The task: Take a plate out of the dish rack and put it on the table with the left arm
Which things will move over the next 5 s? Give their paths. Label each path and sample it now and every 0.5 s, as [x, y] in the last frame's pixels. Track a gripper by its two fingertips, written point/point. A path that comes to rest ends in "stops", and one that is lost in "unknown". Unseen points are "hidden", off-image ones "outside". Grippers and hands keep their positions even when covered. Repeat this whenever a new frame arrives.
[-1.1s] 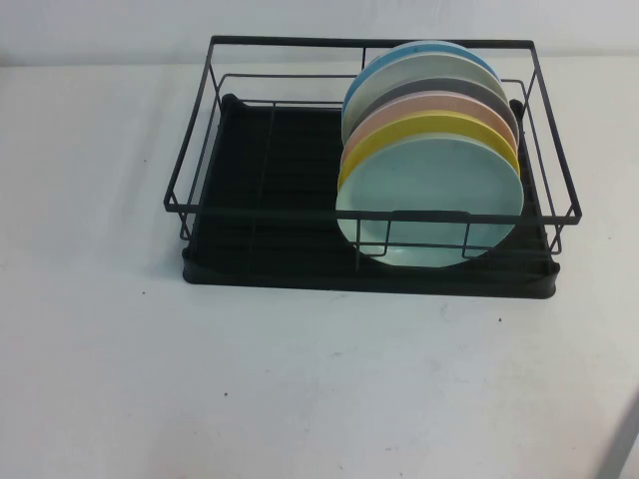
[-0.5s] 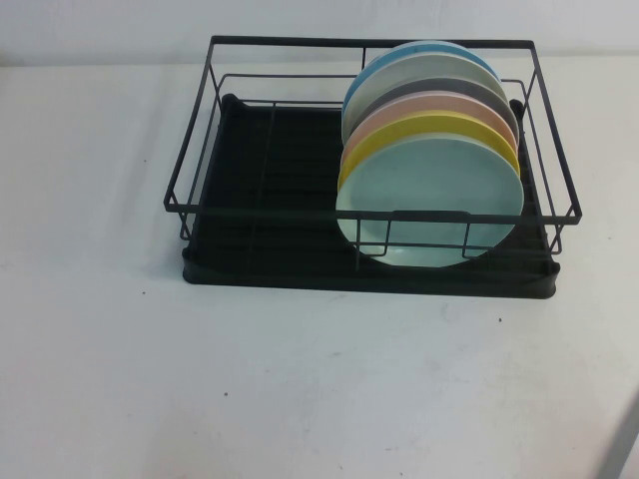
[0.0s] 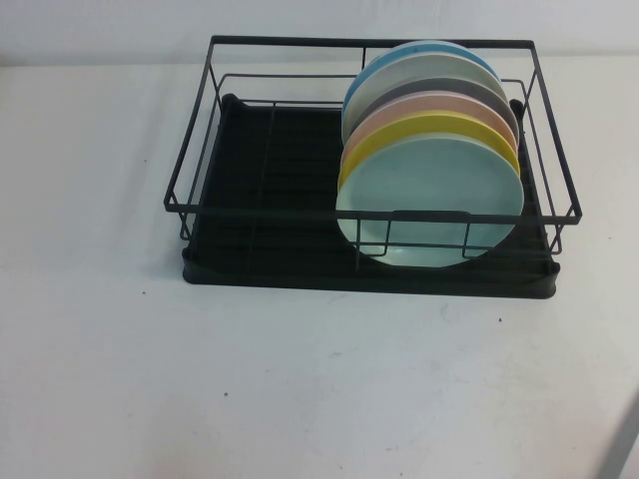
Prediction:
mint green plate: [429, 201] [429, 201] [429, 201] [429, 201] [429, 201] [429, 201] [429, 201] [435, 178] [447, 121] [395, 278] [384, 377]
robot's left gripper: outside outside outside [67, 278]/[67, 278] [239, 92]/[242, 96] [368, 136]/[382, 167] [391, 133]/[407, 162] [401, 161]/[406, 170] [413, 11]/[419, 20] [355, 281]/[361, 283] [330, 371]/[338, 371]

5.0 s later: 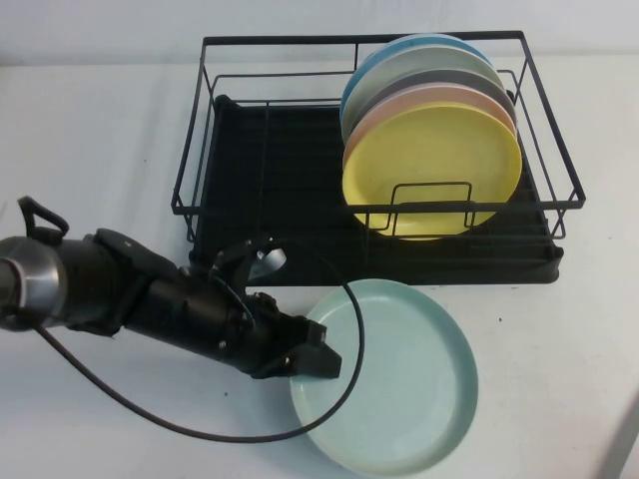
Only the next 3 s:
robot's left gripper: [330, 371]/[338, 371] [276, 321]/[296, 331] [190, 270]/[190, 270] [64, 311]/[65, 311] outside outside outside

